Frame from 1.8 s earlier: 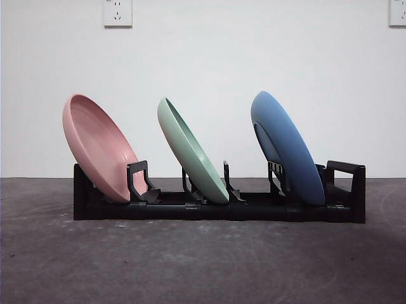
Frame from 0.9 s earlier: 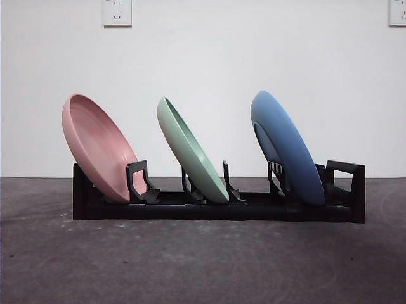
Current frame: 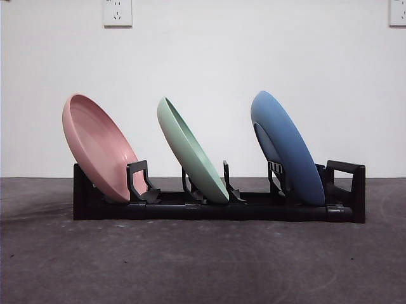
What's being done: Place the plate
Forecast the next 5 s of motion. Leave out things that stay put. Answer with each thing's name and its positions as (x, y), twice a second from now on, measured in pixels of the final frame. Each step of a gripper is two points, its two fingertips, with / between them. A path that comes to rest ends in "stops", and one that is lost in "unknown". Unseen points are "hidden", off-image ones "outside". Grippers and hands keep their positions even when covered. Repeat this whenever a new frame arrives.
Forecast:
blue plate: (288, 148) (288, 148) (288, 148) (288, 148) (288, 148) (285, 146) (281, 108) (277, 47) (271, 17) (240, 148) (211, 241)
left gripper: outside (20, 29)/(27, 27) (16, 31)/(37, 24) (14, 33)/(45, 21) (16, 31)/(45, 20) stops
right gripper: outside (346, 19)/(351, 23) (307, 28)/(328, 42) (267, 53)/(298, 70) (248, 95)/(264, 100) (250, 95)/(254, 97) (248, 55)/(251, 56) outside outside outside (153, 262)/(157, 248)

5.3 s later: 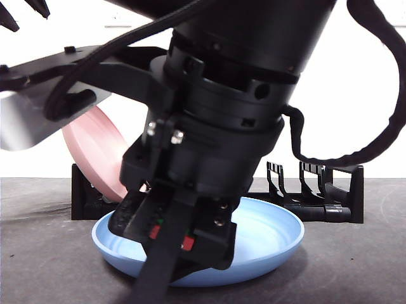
blue plate: (198, 241) (182, 247) stops
pink plate: (101, 149) (101, 149) (101, 149) (101, 149) (101, 149) (101, 149) (101, 149) (101, 148) (98, 137) (96, 117) (94, 111)
left gripper: (17, 30)/(47, 18) (17, 30)/(47, 18) (18, 29)/(47, 17) (28, 18)/(58, 6) (29, 29)/(67, 19) (49, 66)/(91, 63) (68, 99)/(97, 102) (80, 99)/(83, 101) (79, 87)/(81, 90) (78, 67)/(80, 69) (74, 62)/(76, 65)
right gripper: (155, 279)/(159, 258) (152, 301)/(159, 257) outside (333, 4)/(361, 13) (359, 38)/(379, 43) (359, 38)/(379, 43) (360, 38)/(380, 44) stops

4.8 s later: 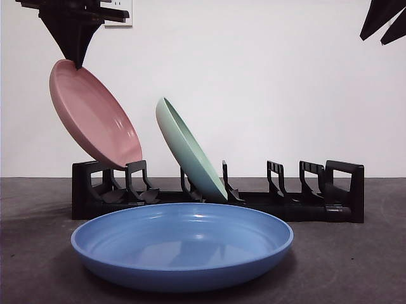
pink plate: (95, 116) (93, 101) (92, 75) (81, 74) (48, 124) (69, 177) (117, 200) (168, 225) (181, 236) stops
left gripper: (75, 67)/(78, 69) (70, 54)/(73, 56) (63, 30)/(65, 32) (50, 27)/(53, 29) outside outside (21, 165)/(29, 161) (74, 200)/(82, 196) (75, 223)/(106, 198) (66, 155)/(102, 123) (19, 94)/(42, 68)
right gripper: (362, 39)/(383, 44) (362, 39)/(383, 44) (362, 40)/(383, 45) (363, 42)/(384, 46) (363, 42)/(384, 47) (365, 45)/(386, 50) (366, 46)/(387, 51) (366, 46)/(387, 51) (366, 46)/(387, 51) (356, 44)/(377, 50) (291, 56)/(311, 67)

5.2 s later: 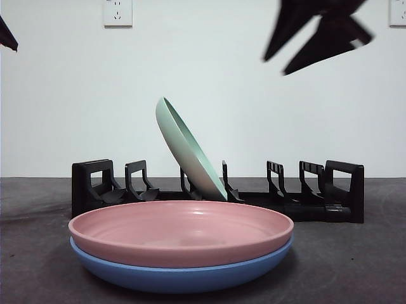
green plate: (190, 151) (190, 151) (190, 151) (190, 145) (190, 82) (196, 45) (199, 76) (200, 123) (181, 181) (161, 217) (173, 222)
left gripper: (0, 73)/(16, 50) (0, 82)/(11, 61) stops
right gripper: (265, 61)/(284, 74) (163, 57)/(183, 73) (150, 99)/(173, 110) (156, 100)/(165, 104) (159, 31)/(163, 32) outside outside (173, 127)/(178, 111) (151, 197)/(157, 179) (121, 248)/(132, 217) (117, 186)/(139, 149)

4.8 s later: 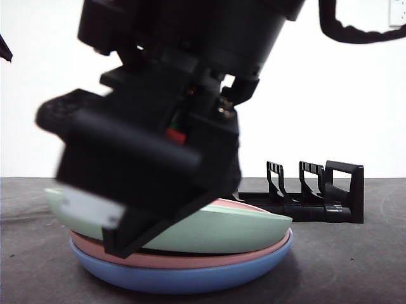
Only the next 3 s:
green plate: (167, 221) (182, 224) stops
left gripper: (0, 82)/(11, 61) (0, 82)/(11, 61) (0, 71)/(13, 51) (0, 65)/(4, 48) outside outside outside
right gripper: (116, 256)/(136, 206) (122, 71)/(148, 56) (317, 72)/(329, 68) (366, 78)/(369, 78) stops

